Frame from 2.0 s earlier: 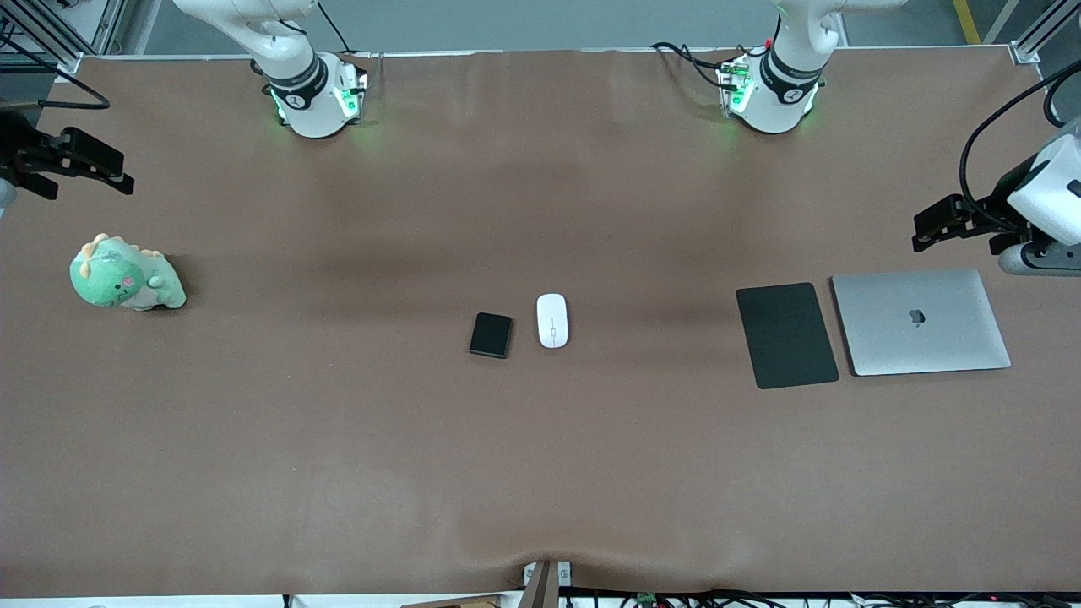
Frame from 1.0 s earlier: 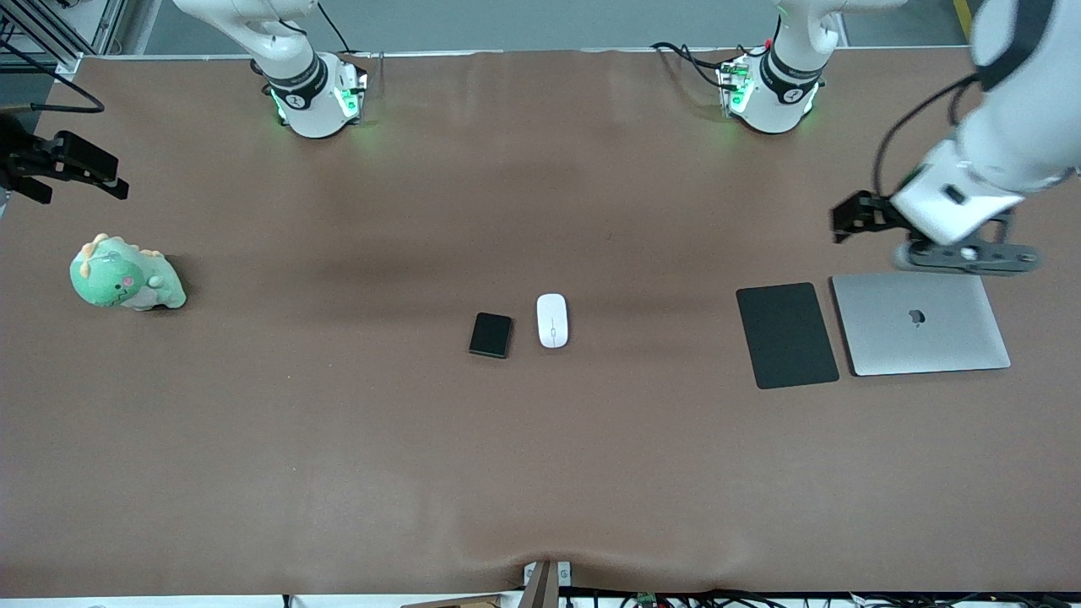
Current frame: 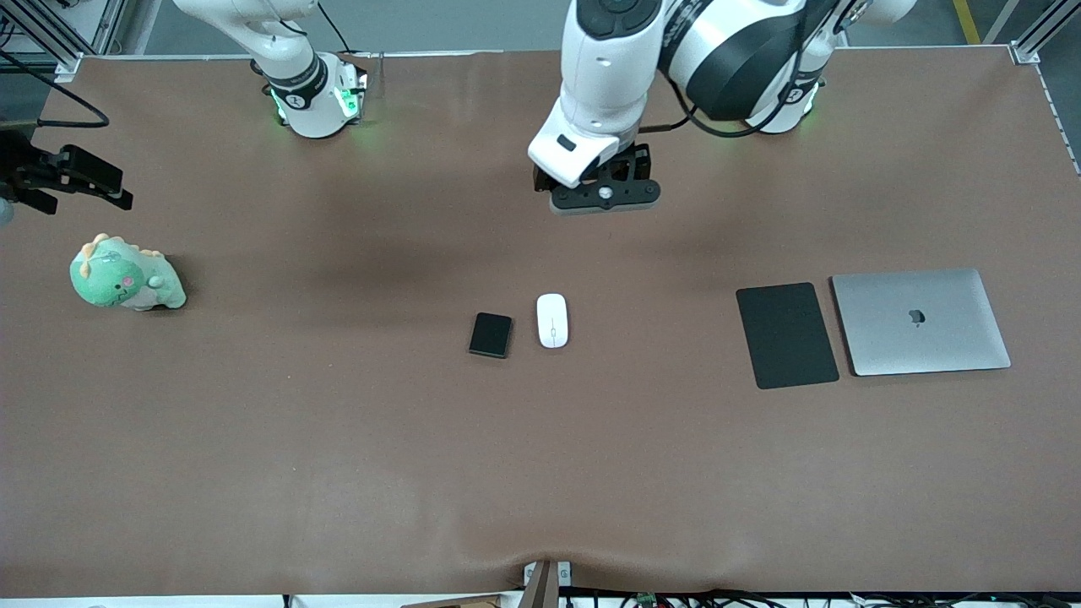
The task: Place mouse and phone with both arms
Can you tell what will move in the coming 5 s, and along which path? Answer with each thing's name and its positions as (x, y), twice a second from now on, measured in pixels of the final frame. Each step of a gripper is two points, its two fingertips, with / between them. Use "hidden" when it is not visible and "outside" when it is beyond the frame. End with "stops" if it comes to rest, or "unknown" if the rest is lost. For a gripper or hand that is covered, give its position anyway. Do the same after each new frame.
white computer mouse: (552, 319) (552, 319) (552, 319) (552, 319) (552, 319) (584, 307) (640, 285) (696, 263) (784, 286) (827, 305) (809, 320)
robot's left gripper: (558, 196)/(618, 192) (545, 255)/(599, 251) (525, 292)/(571, 288) (528, 311)/(572, 308) (531, 318)/(573, 316) (536, 320)/(565, 318) (545, 313)/(577, 308) (685, 273)/(723, 267) (837, 281)/(874, 274) (783, 310)/(812, 306) (777, 327)/(805, 326)
robot's right gripper: (60, 208)/(130, 203) (72, 236)/(139, 232) (81, 258)/(147, 254) (102, 276)/(166, 272) (161, 292)/(220, 294) (182, 293)/(239, 298) (211, 290)/(265, 298) (271, 285)/(325, 293) (332, 295)/(384, 302) (382, 299)/(433, 308) (435, 323)/(481, 331)

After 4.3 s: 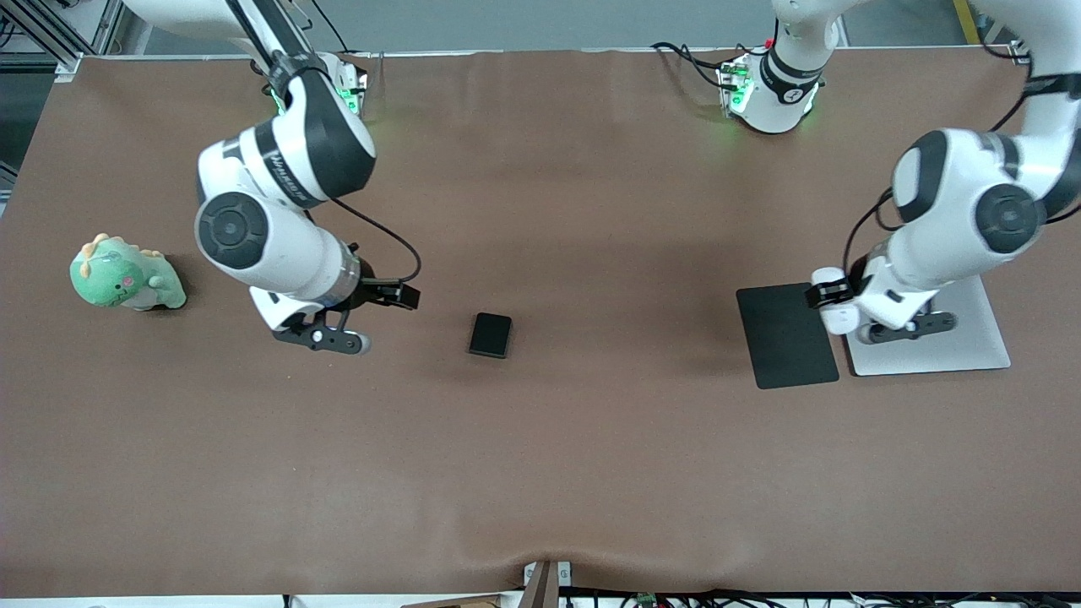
white computer mouse: (834, 299) (816, 314) (798, 328) (790, 334) stops
small black phone: (490, 334) (490, 334) (490, 334) (490, 334) (490, 334) (490, 334) (490, 334) (478, 334) (439, 333) (399, 332) (356, 323)
robot's left gripper: (813, 304)/(845, 298) (774, 321)/(801, 319) (776, 336)/(805, 334) (811, 344)/(859, 340) (858, 330)/(912, 325) (887, 304)/(944, 296) (886, 275)/(947, 265) (896, 240)/(960, 235) (910, 231)/(976, 227) stops
robot's right gripper: (359, 294)/(411, 302) (416, 314)/(464, 323) (446, 325)/(490, 335) (461, 330)/(503, 340) (467, 332)/(509, 342) (472, 329)/(513, 338) (472, 331)/(512, 339) (470, 337)/(504, 343) (431, 339)/(467, 347) (382, 334)/(418, 344) (338, 319)/(373, 326)

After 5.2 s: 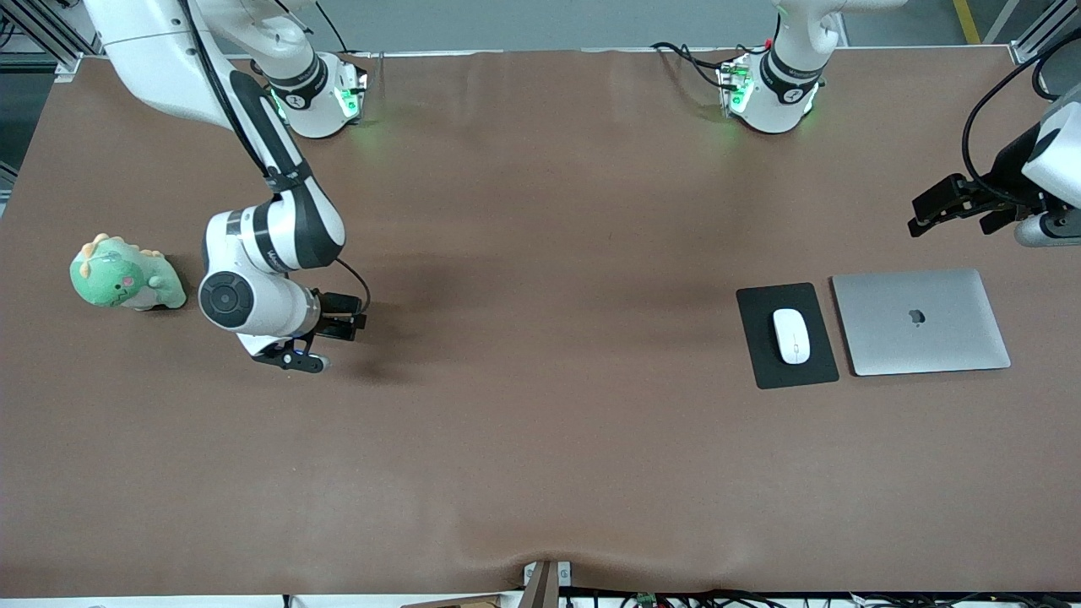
small black phone: (338, 316) (297, 307) (264, 307) (249, 307) stops
robot's right gripper: (322, 313)/(357, 320) (283, 306)/(318, 312) (252, 308)/(287, 310) (231, 308)/(265, 309) (234, 307)/(274, 308) (210, 317)/(253, 317) (167, 319)/(215, 319) (99, 300)/(158, 299) (70, 274)/(137, 270) (50, 235)/(121, 229) (51, 207)/(123, 201)

